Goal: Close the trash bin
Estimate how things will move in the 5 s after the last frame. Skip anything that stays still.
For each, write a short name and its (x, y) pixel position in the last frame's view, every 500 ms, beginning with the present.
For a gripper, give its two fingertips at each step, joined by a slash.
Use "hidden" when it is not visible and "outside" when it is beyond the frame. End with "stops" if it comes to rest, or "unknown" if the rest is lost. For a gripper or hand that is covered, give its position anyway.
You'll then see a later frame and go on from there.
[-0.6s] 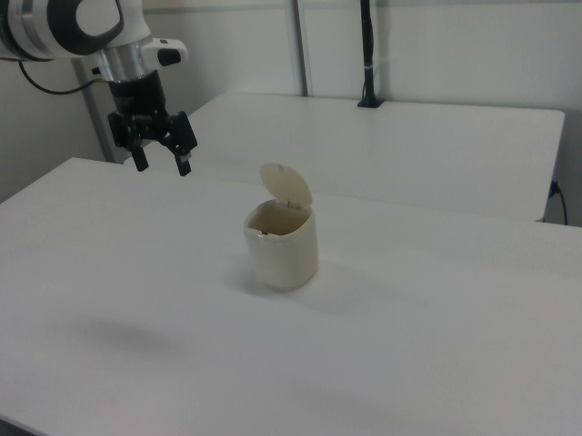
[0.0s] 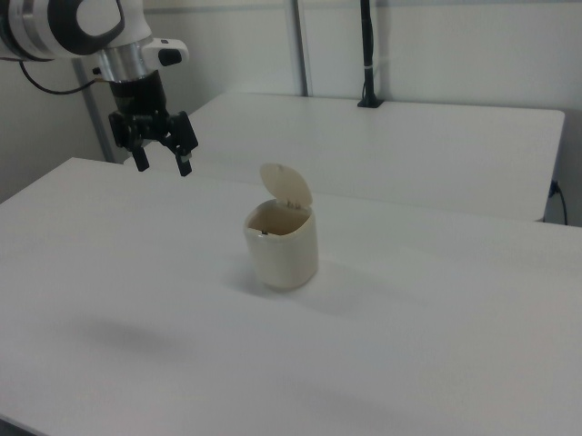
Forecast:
cream trash bin lid: (286, 185) (286, 185) (286, 185) (286, 185) (286, 185) (286, 185) (286, 185) (285, 186) (284, 192) (282, 203) (280, 214)
gripper: (187, 174)/(148, 170) (186, 175)/(150, 171) (172, 179)/(168, 179) (181, 177)/(180, 176) (218, 157)/(218, 157) (265, 138)/(264, 138) (291, 145)/(290, 145) (292, 159)/(291, 159) (286, 180)/(286, 179) (273, 212)/(273, 212) (274, 225)/(273, 225)

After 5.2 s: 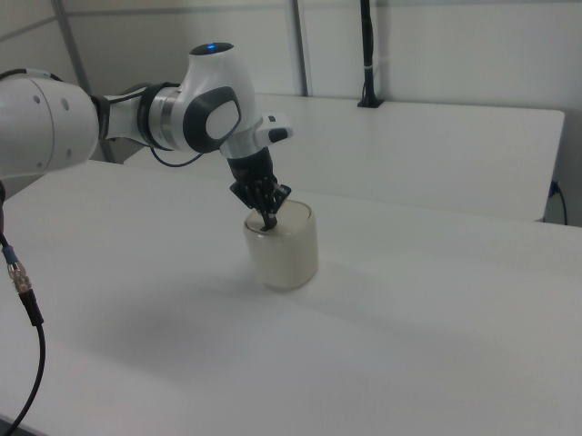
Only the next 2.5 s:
gripper: (274, 225)/(273, 225) (274, 226)/(273, 226) (246, 204)/(244, 204) (193, 172)/(190, 171) (192, 182)/(168, 179) (198, 180)/(159, 176)

